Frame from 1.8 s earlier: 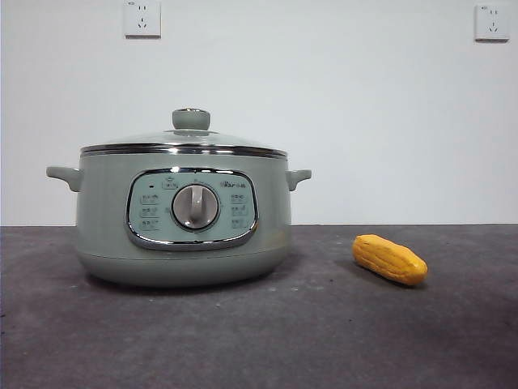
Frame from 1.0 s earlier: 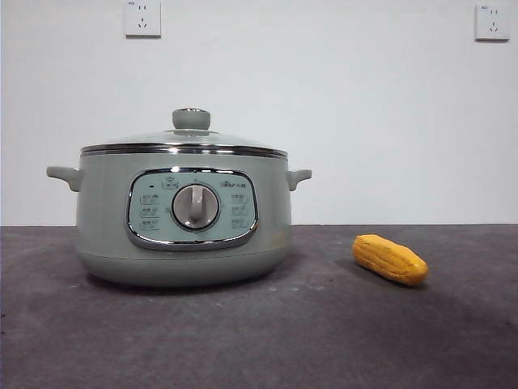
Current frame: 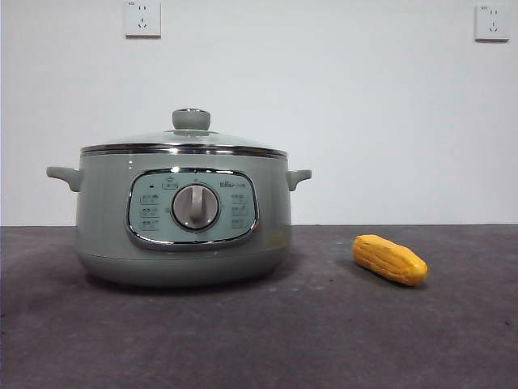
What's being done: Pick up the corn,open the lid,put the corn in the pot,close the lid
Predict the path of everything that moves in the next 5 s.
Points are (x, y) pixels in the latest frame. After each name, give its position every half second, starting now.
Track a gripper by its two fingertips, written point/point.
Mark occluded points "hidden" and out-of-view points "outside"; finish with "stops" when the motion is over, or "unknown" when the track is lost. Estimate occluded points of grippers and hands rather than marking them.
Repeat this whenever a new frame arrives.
yellow corn cob: (390, 259) (390, 259) (390, 259) (390, 259) (390, 259) (390, 260) (393, 245) (408, 176) (456, 35) (474, 2) (474, 3)
left gripper: outside outside outside outside outside outside outside outside (121, 64)/(168, 46) (159, 118)/(212, 107) (171, 130)/(212, 124)
right gripper: outside outside outside (388, 191)/(456, 208) (371, 217)/(429, 224) (364, 244)/(400, 243) (371, 235)/(396, 232) (388, 165)/(410, 163) outside outside outside

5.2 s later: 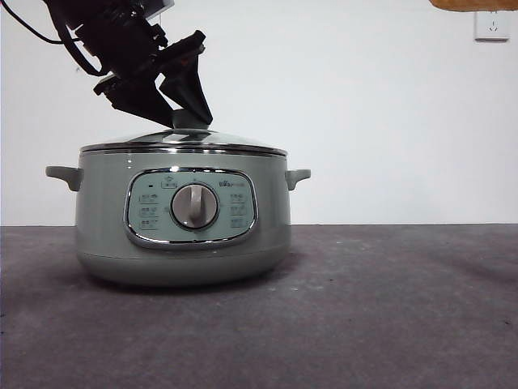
yellow corn cob: (474, 3) (473, 3) (384, 3) (247, 38) (190, 141) hidden hidden hidden hidden hidden hidden
glass pot lid with knob: (185, 139) (177, 111) (65, 0) hidden hidden hidden hidden hidden (97, 20) (178, 93) (185, 132)
left gripper: (176, 128)/(210, 123) (166, 94)/(202, 87) outside outside outside outside outside outside outside (168, 70)/(205, 66) (177, 116)/(212, 112)
right gripper: outside outside outside (246, 25)/(267, 31) (178, 134)/(200, 137) (172, 191)/(206, 194) (167, 172)/(213, 176) (214, 18)/(257, 27) outside outside outside

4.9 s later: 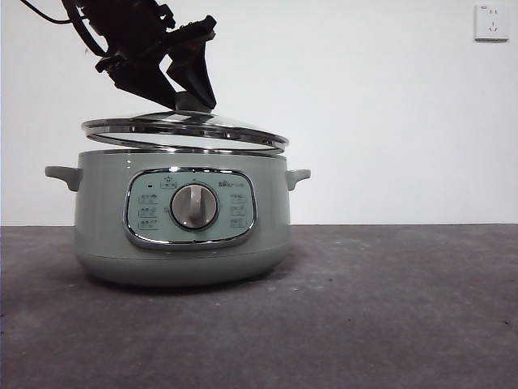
glass pot lid with knob: (186, 129) (183, 138) stops
left gripper: (179, 111)/(214, 107) (174, 124)/(210, 122) (174, 125)/(210, 123) (177, 127)/(212, 124) (177, 129)/(214, 126) (167, 98)/(210, 88) outside outside outside outside outside

